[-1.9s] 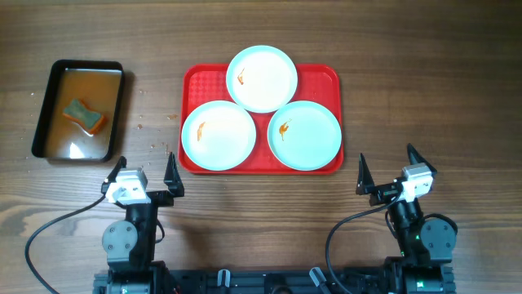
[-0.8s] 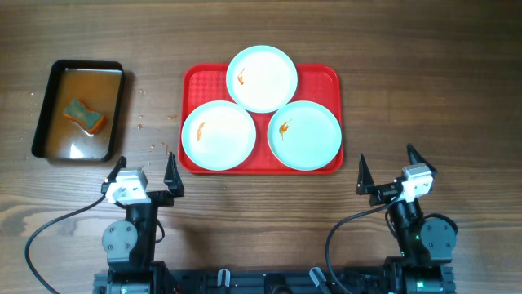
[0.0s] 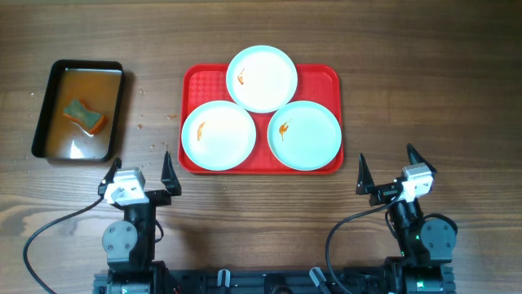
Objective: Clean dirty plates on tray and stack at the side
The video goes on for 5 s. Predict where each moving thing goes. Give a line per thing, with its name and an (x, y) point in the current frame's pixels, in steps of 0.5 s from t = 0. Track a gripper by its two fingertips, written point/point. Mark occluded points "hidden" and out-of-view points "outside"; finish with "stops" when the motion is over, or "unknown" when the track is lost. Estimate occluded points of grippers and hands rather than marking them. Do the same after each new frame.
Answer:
robot's left gripper: (121, 158)/(165, 153) (148, 140)/(193, 159) (65, 95)/(104, 67) (79, 131)/(107, 106) (93, 122)/(94, 122) (101, 128)/(105, 123) (83, 125)/(99, 106) (71, 123)/(94, 95) (79, 113)/(80, 111) (94, 120)/(100, 112) (65, 80)/(65, 80)

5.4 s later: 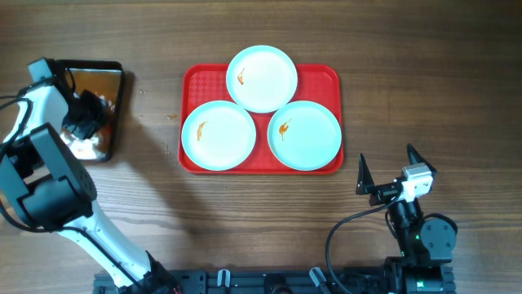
orange and green sponge: (93, 119) (82, 112) (72, 104) (61, 96) (49, 92) (59, 104) (73, 111) (88, 111) (66, 86) (37, 59) hidden
robot's left gripper: (106, 122)/(106, 121) (91, 124)/(98, 115) (55, 77)/(55, 76) (47, 93)/(47, 93) (51, 88)/(50, 88) (54, 91)/(54, 91) (37, 71)/(37, 71) (21, 35)/(21, 35) (27, 45)/(27, 45) (66, 96)/(66, 96) (72, 105)/(72, 105)

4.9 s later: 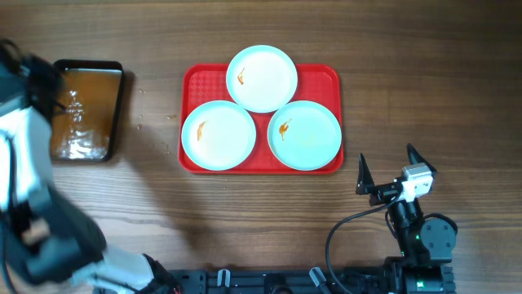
orange and green sponge: hidden (73, 105) (23, 43) (140, 96) (225, 135) (224, 134) (224, 134) (227, 134) stops
robot's left gripper: (47, 77)/(47, 77) (64, 95)/(64, 95) (59, 88)/(59, 88) (214, 109)/(214, 109) (213, 133)/(242, 123) (151, 122)/(185, 96) (137, 140)/(169, 113) (151, 143)/(180, 119) (209, 135)/(230, 122) (225, 134)/(241, 125) (232, 129)/(232, 129)
robot's right gripper: (361, 154)/(406, 145) (361, 154)/(406, 145) (361, 154)/(406, 145) (357, 156)/(400, 145) (346, 160)/(372, 140) (265, 90)/(290, 85) (250, 126)/(261, 123) (255, 124)/(258, 123) stops

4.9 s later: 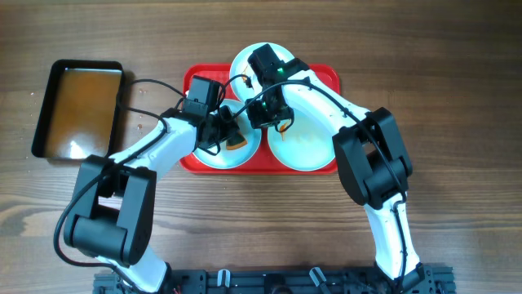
orange and green sponge: (232, 132) (226, 131) (219, 127) (212, 136) hidden (109, 119) (110, 120) (111, 122) (113, 123) (124, 123) (143, 119)
light blue plate: (224, 134) (223, 134) (223, 134) (222, 136) (224, 136) hidden (305, 70) (351, 75) (384, 90) stops
light blue plate: (265, 76) (265, 76) (265, 76) (265, 76) (265, 76) (265, 76) (265, 76) (265, 76) (265, 76) (261, 81) (230, 113)
robot's left gripper: (232, 128)/(232, 128) (206, 129)/(206, 129) (223, 126)/(223, 126) (184, 125)/(184, 125) (98, 109)/(99, 109) (100, 117)/(100, 117) (101, 118)/(101, 117) (102, 119)/(102, 119) (106, 120)/(106, 120) (117, 120)/(117, 120) (137, 116)/(137, 116)
robot's right gripper: (257, 124)/(257, 124) (255, 126)/(255, 126) (257, 126)/(257, 126) (256, 127)/(256, 127) (266, 96)/(267, 96) (230, 68)/(230, 68) (272, 78)/(272, 78) (423, 87)/(424, 87) (333, 69)/(360, 79) (284, 78)/(303, 77) (259, 112)/(259, 112)

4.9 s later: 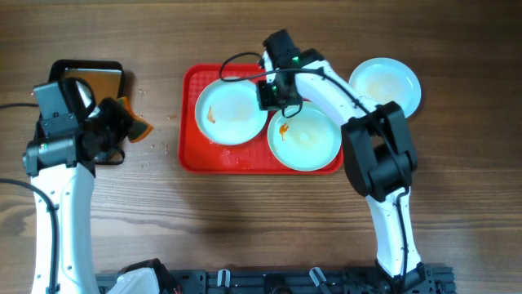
orange and green sponge: (133, 119) (205, 121) (221, 124) (193, 126) (205, 140) (160, 86) (155, 97) (155, 97) (159, 97) (175, 98) (199, 101)
light blue plate: (232, 111) (223, 125) (221, 126) (218, 128) (218, 127) (225, 105) (243, 45) (350, 44) (390, 83) (385, 88) (385, 88)
robot's left gripper: (129, 117)/(129, 117) (206, 120)/(206, 120) (222, 123)/(222, 123) (185, 106)/(186, 106) (195, 142)/(195, 141) (154, 83)/(154, 83) (148, 95)/(148, 95) (148, 95)/(148, 95) (149, 96)/(149, 96) (180, 96)/(180, 96) (196, 98)/(196, 98)
robot's right gripper: (264, 106)/(264, 106) (255, 118)/(255, 118) (255, 118)/(255, 118) (251, 119)/(251, 119) (251, 119)/(251, 119) (260, 89)/(260, 89) (256, 18)/(256, 18) (360, 38)/(360, 38) (414, 85)/(431, 96) (336, 150)/(346, 153) (324, 155)/(335, 160)

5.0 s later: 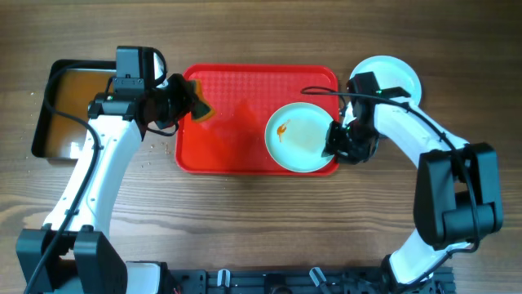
orange and green sponge: (199, 101) (208, 104) (230, 118) (250, 131) hidden (237, 141) hidden (193, 109) (193, 109) (193, 109) (125, 100)
mint green plate: (302, 137) (277, 129) (257, 130) (245, 135) (243, 135) (248, 134) (253, 123) (264, 87) (340, 55) (381, 80) (385, 88)
robot's left gripper: (196, 98)/(196, 98) (201, 99)/(201, 99) (232, 118)/(233, 118) (241, 133)/(241, 133) (210, 106)/(211, 106) (217, 137)/(217, 137) (180, 98)/(180, 98) (190, 102)/(190, 102) (190, 103)/(190, 103) (190, 103)/(190, 103) (118, 92)/(118, 92)
robot's right gripper: (324, 155)/(335, 160) (305, 132)/(319, 136) (283, 135)/(283, 135) (283, 135)/(283, 135) (282, 133)/(283, 133) (282, 133)/(282, 133) (301, 92)/(301, 92) (287, 45)/(287, 45) (350, 51)/(350, 50) (415, 90)/(421, 95) (271, 118)/(292, 117)

